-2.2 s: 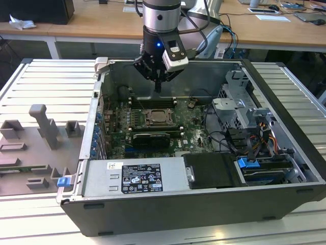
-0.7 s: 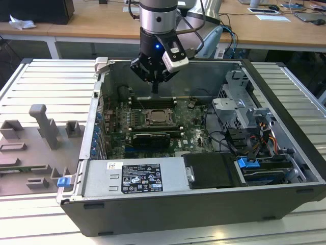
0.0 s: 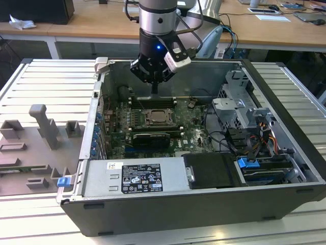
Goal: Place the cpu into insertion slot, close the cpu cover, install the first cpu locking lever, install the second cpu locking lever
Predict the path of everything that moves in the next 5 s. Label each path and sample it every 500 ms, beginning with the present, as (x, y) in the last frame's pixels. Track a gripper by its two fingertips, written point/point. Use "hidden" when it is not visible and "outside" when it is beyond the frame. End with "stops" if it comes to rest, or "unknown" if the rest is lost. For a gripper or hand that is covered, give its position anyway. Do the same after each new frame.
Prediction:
gripper: (154, 94)/(154, 94) (153, 95)/(153, 95) (152, 95)/(151, 95) (151, 95)/(151, 95) (150, 95)/(150, 95) (148, 95)/(148, 95) (147, 95)/(147, 95) (146, 96)/(146, 96) (144, 97)/(144, 97) (138, 100)/(137, 101) (134, 102)/(134, 102)

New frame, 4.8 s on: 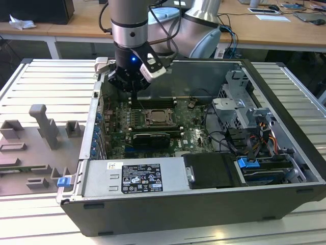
metal CPU locking lever: (140, 103) (140, 103) (140, 103) (140, 103) (140, 103) (141, 102) (142, 102) (144, 102) (145, 102) (146, 102) (155, 105)
gripper: (134, 102)/(134, 102) (132, 103)/(132, 103) (131, 102)/(131, 102) (131, 99)/(131, 99) (135, 99)/(134, 99) (138, 99)/(137, 99) (139, 99)/(139, 99) (140, 99)/(140, 99) (142, 99)/(141, 99) (144, 99)/(144, 99) (146, 99)/(146, 99)

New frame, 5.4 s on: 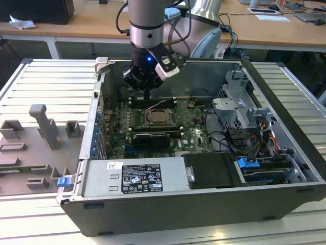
gripper: (147, 99)/(147, 99) (148, 99)/(148, 99) (149, 99)/(149, 99) (151, 99)/(150, 99) (152, 99)/(152, 99) (153, 99)/(153, 99) (153, 100)/(153, 100) (154, 99)/(153, 99) (154, 98)/(154, 98) (156, 102)/(156, 102) (158, 102)/(158, 102)

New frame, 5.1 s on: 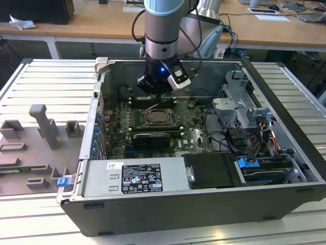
gripper: (158, 102)/(158, 103) (159, 103)/(159, 103) (160, 105)/(159, 105) (161, 105)/(160, 105) (161, 106)/(161, 106) (162, 106)/(162, 106) (163, 107)/(163, 107) (163, 109)/(163, 109) (163, 109)/(163, 109) (163, 108)/(163, 108) (163, 107)/(163, 107)

